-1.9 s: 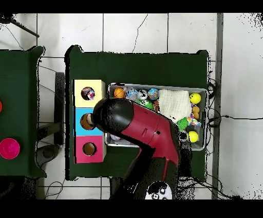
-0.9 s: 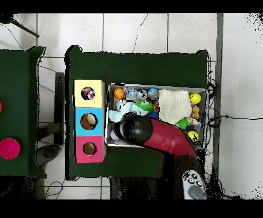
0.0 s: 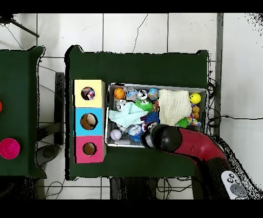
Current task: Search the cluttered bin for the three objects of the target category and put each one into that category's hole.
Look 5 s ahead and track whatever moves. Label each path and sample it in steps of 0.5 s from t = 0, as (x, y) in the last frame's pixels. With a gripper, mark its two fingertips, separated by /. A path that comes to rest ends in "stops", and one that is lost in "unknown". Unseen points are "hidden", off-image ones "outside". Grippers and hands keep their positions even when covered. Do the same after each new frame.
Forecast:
gripper: (153, 132)/(153, 132) (150, 131)/(150, 131) (150, 124)/(150, 124) (160, 120)/(160, 120) (167, 119)/(167, 119) (166, 117)/(172, 122) (165, 116)/(171, 121) (161, 125)/(167, 129) (157, 126)/(163, 130) (161, 127)/(161, 127) (159, 125)/(159, 125)

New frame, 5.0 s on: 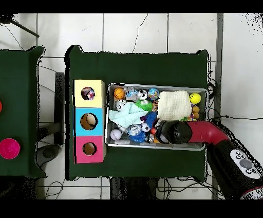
cream cloth: (173, 111) (167, 111) (144, 118) (127, 122) (130, 122) (134, 123) (136, 124) (136, 124) (136, 125) (139, 129) (140, 130)
gripper: (159, 125)/(159, 125) (146, 124)/(146, 124) (123, 125)/(123, 125) (104, 134)/(104, 134) (121, 126)/(121, 126) (142, 127)/(142, 127) (143, 127)/(148, 133) (142, 127)/(148, 132) (150, 128)/(155, 134) (159, 129)/(164, 135) (162, 121)/(167, 127)

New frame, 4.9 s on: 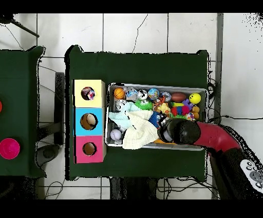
gripper: (162, 122)/(167, 128) (161, 119)/(166, 124) (164, 120)/(169, 126) (173, 120)/(179, 126) (180, 117)/(186, 123) (184, 116)/(190, 122) (190, 119)/(195, 125) (190, 126)/(195, 131) (185, 124)/(190, 129) (183, 121)/(188, 126) (187, 120)/(193, 125)

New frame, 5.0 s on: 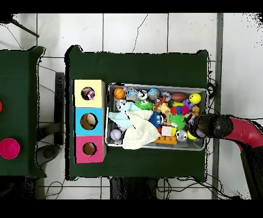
multicoloured pom-pom toy: (179, 110) (179, 110) (178, 109) (178, 109) (178, 108) (179, 108) (182, 111) (182, 116) (178, 120) (171, 122) (165, 124)
gripper: (187, 120)/(193, 125) (187, 117)/(193, 121) (183, 114)/(190, 118) (180, 106)/(185, 108) (184, 105)/(184, 105) (187, 106)/(187, 106) (191, 114)/(191, 114) (187, 118)/(187, 118) (179, 124)/(179, 124) (175, 125)/(175, 125) (166, 127)/(170, 128)

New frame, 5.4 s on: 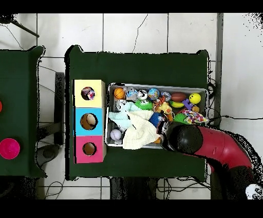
multicoloured pom-pom toy: (166, 127) (169, 128) (170, 129) (174, 131) stops
gripper: (165, 126)/(173, 128) (167, 127)/(176, 130) (168, 125)/(176, 128) (175, 119)/(182, 122) (184, 118)/(191, 122) (189, 114)/(196, 117) (187, 111)/(194, 114) (186, 108)/(193, 112) (189, 108)/(196, 112) (199, 107)/(206, 111) (202, 105)/(209, 109)

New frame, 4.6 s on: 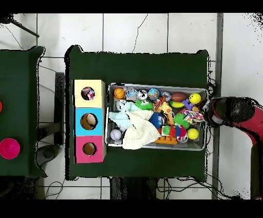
gripper: (200, 107)/(207, 111) (201, 104)/(208, 108) (190, 107)/(197, 110) (184, 110)/(191, 113) (185, 112)/(192, 115) (186, 112)/(193, 115) (191, 113)/(194, 115) (193, 116)/(193, 116) (188, 120)/(188, 120) (182, 122)/(182, 122) (184, 124)/(184, 124)

